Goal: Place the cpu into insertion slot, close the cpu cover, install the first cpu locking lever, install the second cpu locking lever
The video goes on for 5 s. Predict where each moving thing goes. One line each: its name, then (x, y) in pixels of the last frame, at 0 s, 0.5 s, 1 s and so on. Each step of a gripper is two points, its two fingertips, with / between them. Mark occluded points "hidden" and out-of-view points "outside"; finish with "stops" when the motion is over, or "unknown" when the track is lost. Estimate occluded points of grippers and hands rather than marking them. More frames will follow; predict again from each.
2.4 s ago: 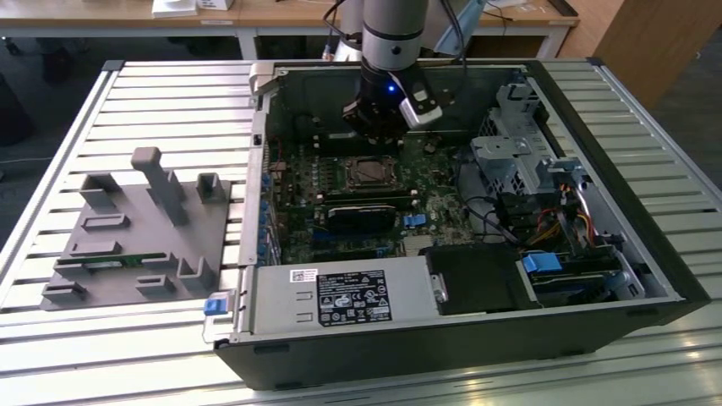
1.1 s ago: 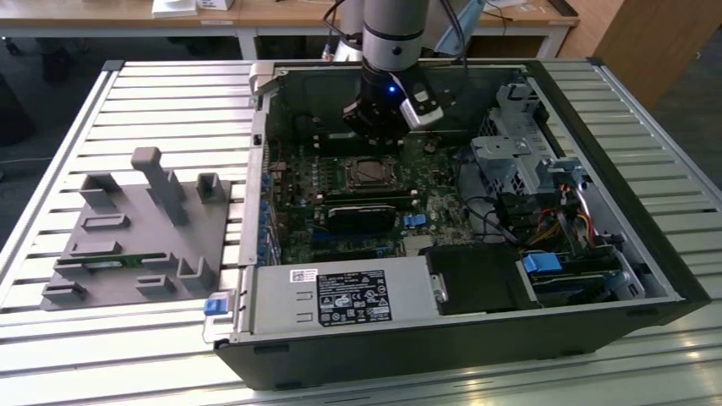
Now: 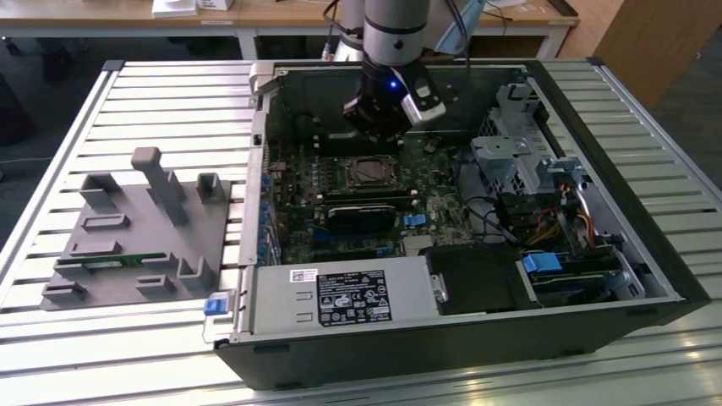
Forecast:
gripper: (379, 156)/(379, 156) (380, 159)/(380, 159) (381, 162)/(380, 162) (381, 160)/(381, 160) (382, 158)/(381, 158) (382, 161)/(382, 161) (383, 165)/(383, 165) (383, 166)/(383, 166) (383, 172)/(383, 172) (384, 178)/(384, 178) (385, 182)/(385, 182)

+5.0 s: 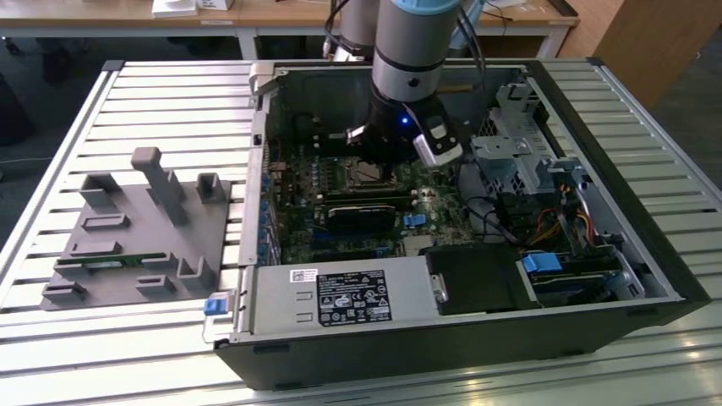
gripper: (385, 182)/(385, 182) (379, 184)/(379, 184) (371, 185)/(370, 185) (367, 187)/(367, 187) (367, 188)/(366, 188) (366, 189)/(366, 189) (361, 190)/(361, 190) (359, 193)/(359, 193) stops

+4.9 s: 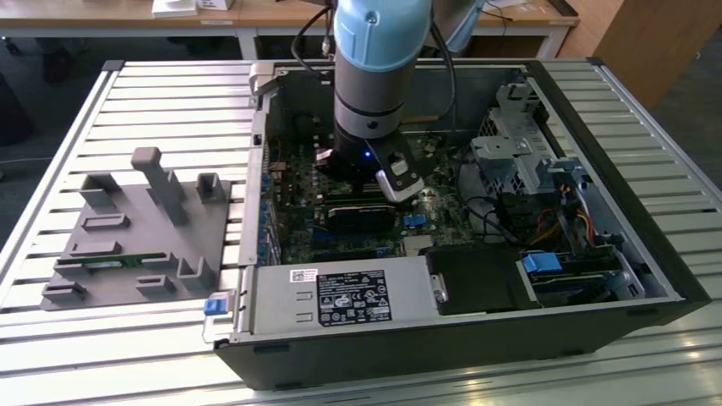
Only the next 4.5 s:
gripper: (357, 196)/(356, 196) (351, 197)/(351, 197) (350, 197)/(350, 197) (350, 195)/(349, 195) (349, 194)/(348, 194) (348, 193)/(347, 193) (346, 191)/(346, 191) (346, 190)/(346, 190) (346, 185)/(346, 185) (346, 182)/(346, 182)

